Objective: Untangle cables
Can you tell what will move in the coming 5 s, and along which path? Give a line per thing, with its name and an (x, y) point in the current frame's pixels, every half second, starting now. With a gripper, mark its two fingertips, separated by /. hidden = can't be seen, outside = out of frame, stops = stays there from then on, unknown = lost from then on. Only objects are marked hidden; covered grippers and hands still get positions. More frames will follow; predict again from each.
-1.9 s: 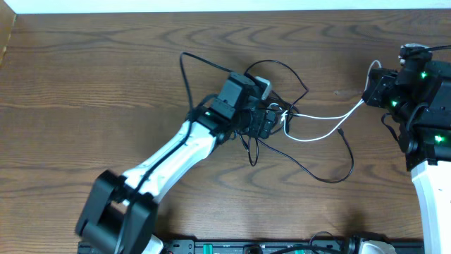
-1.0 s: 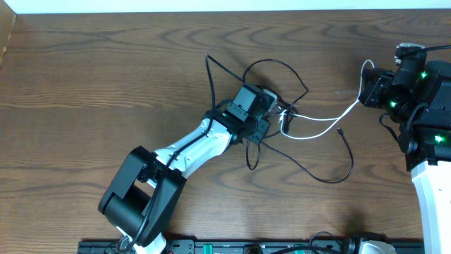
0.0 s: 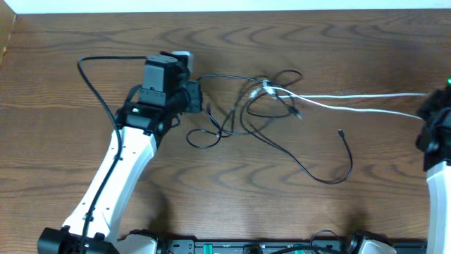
white cable: (344, 100) (364, 115) (304, 97) (304, 97) (304, 97) (304, 97) (304, 97) (306, 99) (316, 114) (330, 119) (340, 117)
short black cable: (262, 92) (275, 97) (276, 96) (276, 97) (276, 97) (276, 96) (276, 96) (275, 96) stops
robot's left gripper: (195, 88)/(196, 88) (178, 85)/(179, 85) (201, 97)/(203, 97) (202, 106)/(203, 106) (201, 106)/(203, 106) (201, 106)/(203, 106) (201, 106)/(203, 106) (201, 106)/(203, 106) (201, 106)/(203, 106) (198, 105)/(200, 105) (191, 102)/(192, 102)
robot's right gripper: outside outside (362, 82)/(385, 83) (306, 87)/(323, 85) (291, 108)/(308, 109) (284, 112)/(299, 114) (279, 103)/(292, 104) (283, 106)/(283, 106) (311, 81)/(311, 81) (429, 72)/(429, 72) outside

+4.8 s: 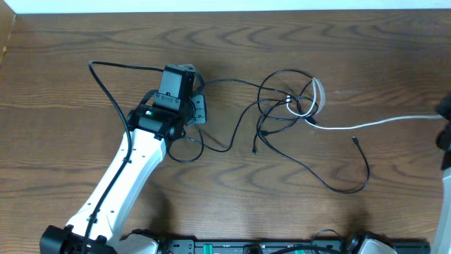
white cable: (342, 113) (337, 123) (334, 127) stops
robot's right gripper: outside outside (409, 100)/(428, 112) (360, 108)/(385, 115) (315, 112)/(338, 114) (304, 110)/(327, 111) (304, 109)/(327, 109) (295, 100)/(318, 98) (300, 97)/(318, 98) (301, 107)/(316, 109) (299, 106)/(311, 108)

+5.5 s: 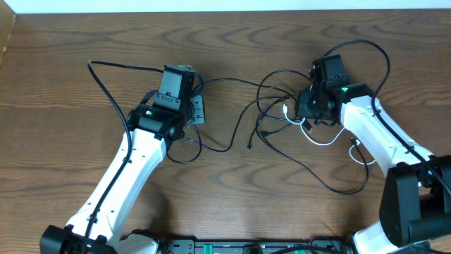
white cable: (334, 126) (347, 127) (342, 133) (341, 133) (341, 131) (336, 126) (326, 114) (391, 97) (396, 102) (443, 90) (416, 90)
long black cable: (264, 138) (264, 138) (264, 138) (264, 138) (264, 138) (264, 138) (263, 135) (267, 131) (272, 128) (289, 119) (285, 120)
robot's right gripper: (304, 108)/(304, 108) (384, 79)/(396, 84) (316, 123)/(340, 122) (298, 132)/(316, 125) (307, 131)/(315, 129) (312, 134)/(312, 134) (357, 84)/(357, 84) outside outside outside outside

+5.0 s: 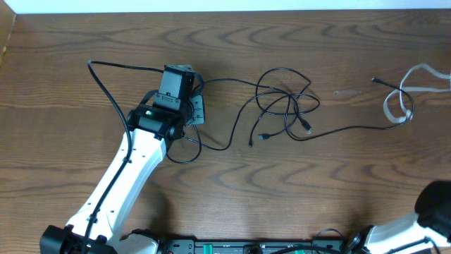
white cable: (416, 90) (417, 109) (415, 109) (412, 109) (411, 109) (411, 109) (411, 109) (411, 109) (408, 109) (405, 110) (405, 110)
long black cable: (285, 120) (285, 120) (285, 120) (285, 120) (279, 121) (271, 122) (271, 123) (269, 124) (235, 121) (219, 122) (221, 124)
short black cable: (274, 97) (274, 97) (274, 97) (274, 97) (271, 97) (268, 97) (269, 97) (269, 97) (266, 95) stops
robot's left gripper: (190, 104)/(191, 104) (190, 104)/(191, 104) (190, 105)/(191, 104) (190, 105)/(191, 104) (164, 99)/(165, 98) (178, 88)/(199, 85) (234, 116)/(260, 121) (264, 128)/(275, 132) (223, 95)/(225, 95) (177, 85)/(178, 85) (185, 108)/(186, 108)
robot's right gripper: outside outside (420, 71)/(445, 81) (390, 109)/(411, 118) (361, 107)/(382, 113) (337, 107)/(357, 110) (338, 106)/(360, 109) (339, 107)/(361, 110) (332, 105)/(352, 107) (312, 105)/(332, 103) (277, 104)/(295, 93)

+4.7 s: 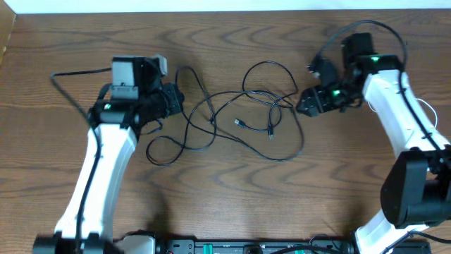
white cable: (405, 110) (405, 110) (404, 110) (404, 110) (402, 115) (403, 121) (406, 123) stops
long black cable: (218, 123) (222, 124) (222, 124) (222, 124) (220, 124) (219, 124) (221, 124) (233, 127) stops
short black cable: (265, 95) (265, 95) (265, 95) (283, 86) (377, 92) (433, 99) (435, 123) (438, 128) stops
robot's left gripper: (182, 99)/(183, 99) (185, 109)/(186, 108) (185, 109)/(186, 109) (177, 113)/(178, 113) (161, 110)/(162, 110) (165, 113)/(167, 113) (173, 109)/(174, 109) (209, 114)/(232, 122) (151, 111)/(181, 106) (126, 124)/(156, 112) (126, 125)/(155, 112)
robot's right gripper: (295, 109)/(314, 101) (270, 106)/(286, 94) (274, 107)/(284, 100) (324, 65)/(324, 65) (441, 40)/(441, 40) outside outside (370, 68)/(401, 73) (292, 92)/(322, 81) (228, 120)/(251, 100) (205, 121)/(226, 105)

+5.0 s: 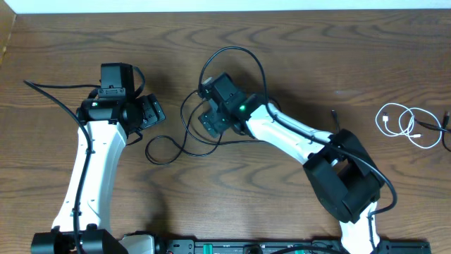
long black cable: (234, 128) (234, 128) (235, 128) (267, 123) (288, 120) (290, 120) (290, 120) (291, 120) (292, 120) (292, 122) (292, 126)
robot's right gripper: (205, 121)/(226, 105) (212, 127)/(230, 121) (224, 137)/(226, 137) (254, 126)/(254, 126) (360, 74)/(360, 74) (333, 95)/(351, 98) (264, 118)/(285, 111) (238, 133)/(256, 121) (247, 146)/(261, 136) (245, 146)/(258, 137) (256, 145)/(256, 145)

